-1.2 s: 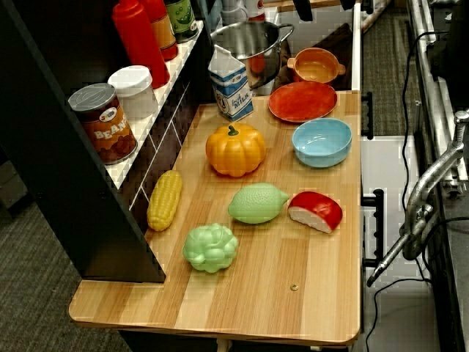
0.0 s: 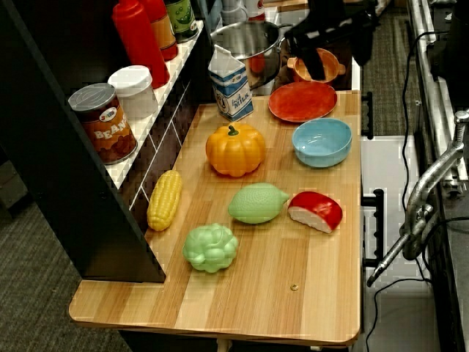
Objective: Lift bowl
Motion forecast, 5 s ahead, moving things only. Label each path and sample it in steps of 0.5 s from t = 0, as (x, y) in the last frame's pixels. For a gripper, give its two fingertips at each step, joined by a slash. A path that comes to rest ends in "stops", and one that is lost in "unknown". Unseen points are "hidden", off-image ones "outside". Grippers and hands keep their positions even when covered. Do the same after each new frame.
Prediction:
light blue bowl: (322, 142) (322, 142) (322, 142) (322, 142) (322, 142) (322, 141) (308, 119) (279, 69) (268, 45) (262, 29) (257, 12)
black robot gripper: (319, 79)/(362, 64) (313, 89)/(356, 79) (316, 105)/(358, 97) (320, 123)/(362, 116) (324, 141)/(366, 135) (340, 142)/(359, 140) (329, 119)/(344, 119) (298, 66)/(314, 65) outside outside outside

